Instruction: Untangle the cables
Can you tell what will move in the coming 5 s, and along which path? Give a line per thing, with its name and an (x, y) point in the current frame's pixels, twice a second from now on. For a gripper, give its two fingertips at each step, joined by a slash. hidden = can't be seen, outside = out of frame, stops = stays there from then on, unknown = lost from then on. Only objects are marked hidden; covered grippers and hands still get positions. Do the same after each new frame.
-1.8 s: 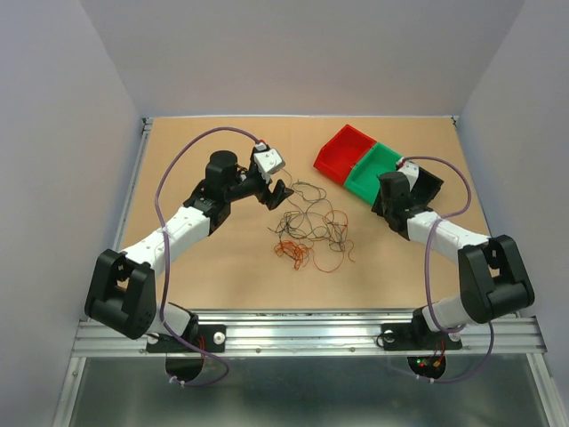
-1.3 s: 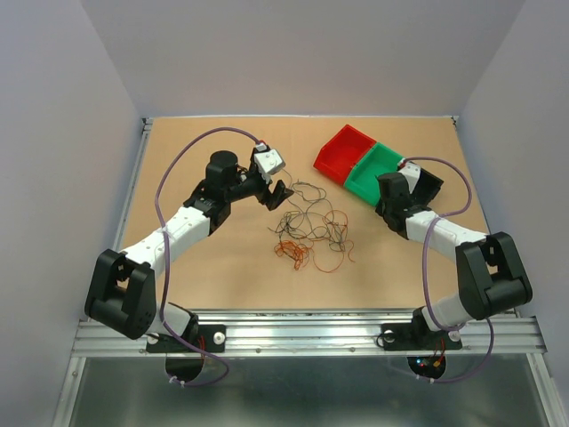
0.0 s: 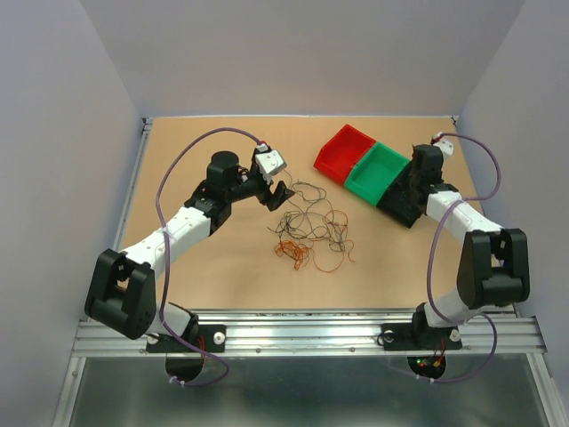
short black cable: (308, 192) (308, 192) (308, 192) (308, 192) (308, 192) (307, 187) (335, 165) (374, 145) (373, 173) (371, 182) (371, 182)
robot's left gripper: (281, 170)/(295, 192) (284, 174)/(298, 194) (267, 173)/(287, 189) (241, 150)/(264, 162) (242, 149)/(264, 161) (242, 150)/(265, 162) (243, 150)/(265, 162) (244, 150)/(266, 163) (246, 151)/(268, 164) (247, 151)/(269, 164) (235, 149)/(259, 161)
robot's right gripper: (408, 176)/(408, 176) (400, 177)/(415, 185) (344, 176)/(369, 177) (292, 192)/(313, 181) (287, 189)/(308, 179) (297, 185)/(297, 185) (307, 133)/(307, 133) (359, 118)/(359, 118) (361, 151)/(373, 156) (312, 160)/(335, 157) (284, 176)/(304, 170)

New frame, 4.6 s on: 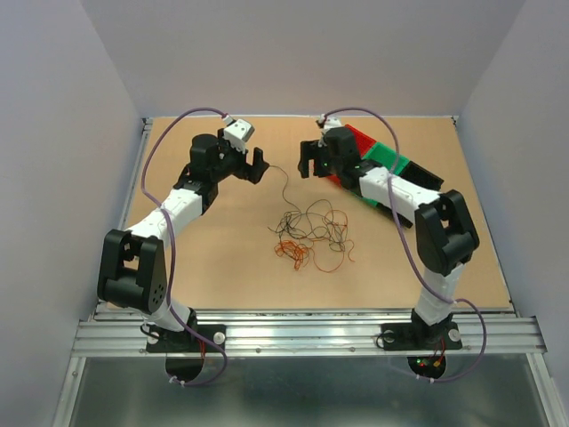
long dark cable: (296, 209) (296, 209) (294, 200) (295, 183) (301, 153) (336, 130) (340, 124) (344, 118) (417, 98) (424, 104) (398, 97)
robot's left gripper: (246, 151)/(268, 164) (234, 147)/(258, 159) (233, 147)/(258, 159) (231, 148)/(255, 159) (239, 148)/(261, 162) (271, 164)/(285, 185) (299, 181)/(308, 207) (330, 171)/(336, 180) (319, 190)/(319, 190) (290, 173)/(291, 173) (285, 163)/(295, 169)
robot's right gripper: (302, 165)/(325, 161) (283, 175)/(303, 170) (284, 178)/(284, 178) (287, 125)/(287, 125) (310, 80)/(310, 80) (350, 5)/(350, 5) outside outside outside outside (431, 5)/(431, 5)

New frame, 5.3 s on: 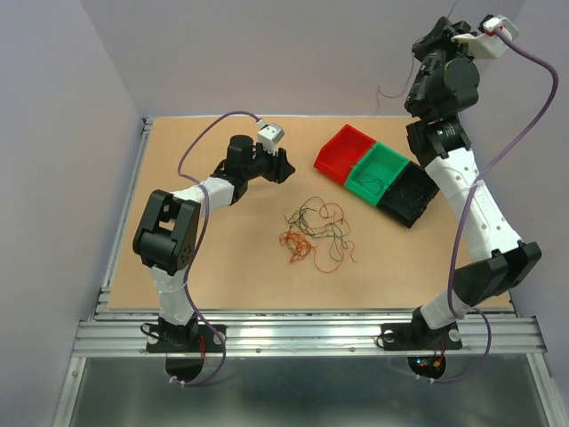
long dark cable: (409, 71) (405, 99) (399, 131) (396, 162) (399, 174) (402, 157) (392, 163) (383, 175) stops
robot's right gripper: (444, 14)/(444, 14) (425, 44)/(425, 44) (422, 80)/(422, 80) (399, 133)/(399, 133) (415, 153)/(415, 153) (425, 123)/(425, 123) (417, 145)/(417, 145) (387, 158)/(387, 158) (377, 180)/(377, 180) (375, 179)/(375, 179) (374, 162)/(388, 168)

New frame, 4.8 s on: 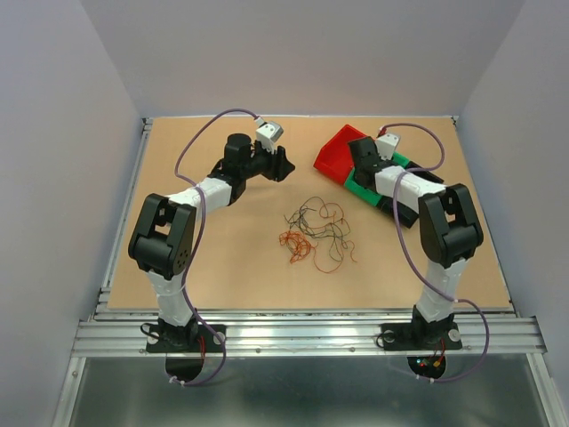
red, green and black bin row: (378, 176) (378, 176) (378, 176) (378, 176) (378, 176) (376, 176) (374, 171) (373, 159) stops
short black cable: hidden (371, 182) (371, 182) (371, 182) (370, 182) (369, 183) (368, 178) (368, 167) stops
long dark cable: (382, 178) (384, 181) (386, 181) (385, 181) (384, 181) (383, 181) (381, 177) (379, 168) (379, 164) (379, 162) (379, 156)
robot's right gripper: (371, 174)/(380, 177) (387, 171)/(397, 176) (386, 190)/(396, 194) (380, 188)/(398, 195) (384, 191)/(390, 194) (384, 192)/(390, 195) (381, 192)/(389, 195) (384, 191)/(387, 192) (375, 191)/(391, 196) (376, 184)/(376, 184) (367, 151)/(367, 151)

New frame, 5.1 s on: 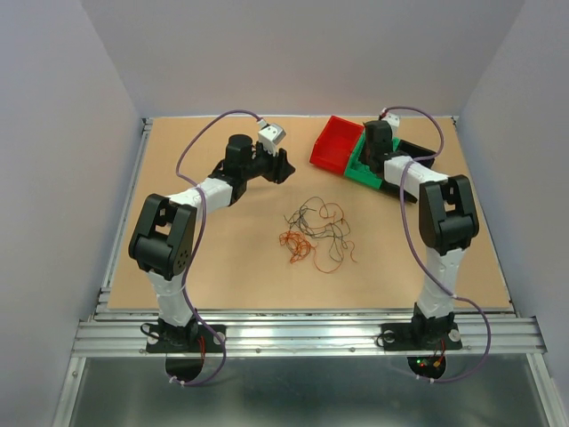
long dark cable: (379, 155) (381, 154) (383, 151) (383, 150) (382, 150) (379, 149) (378, 156) (379, 168) (379, 173) (379, 177) (379, 181)
robot's left gripper: (285, 162)/(295, 169) (286, 163)/(296, 170) (288, 164)/(298, 172) (291, 160)/(302, 169) (292, 162)/(303, 171) (293, 163)/(304, 172) (295, 164)/(305, 173) (295, 160)/(306, 170) (299, 162)/(310, 172) (303, 165)/(314, 176) (314, 172)/(323, 185)
robot's right gripper: (370, 155)/(370, 155) (367, 156)/(380, 161) (372, 118)/(393, 127) (379, 106)/(398, 117) (367, 124)/(383, 131) (368, 129)/(368, 129) (374, 128)/(374, 128) (376, 141)/(376, 141) (380, 128)/(380, 128) (381, 135)/(381, 135) (381, 161)/(381, 161)

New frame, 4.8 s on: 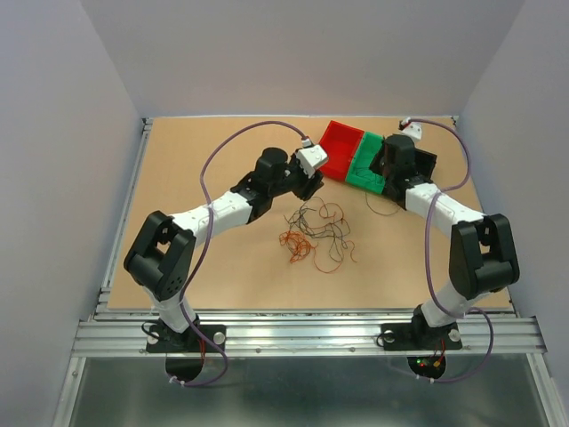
long dark cable: (381, 182) (375, 179) (368, 175) (362, 173) (372, 178) (374, 179) (375, 181) (378, 191) (379, 193) (382, 201) (383, 198)
robot's right gripper: (378, 156)/(378, 156) (375, 138)/(375, 138) (363, 146)/(363, 146) (368, 161)/(368, 161) (381, 170)/(382, 170) (379, 171)/(383, 172) (376, 148)/(392, 155) (365, 165)/(392, 173) (356, 201)/(385, 205) (361, 217)/(375, 217) (367, 208)/(367, 208)

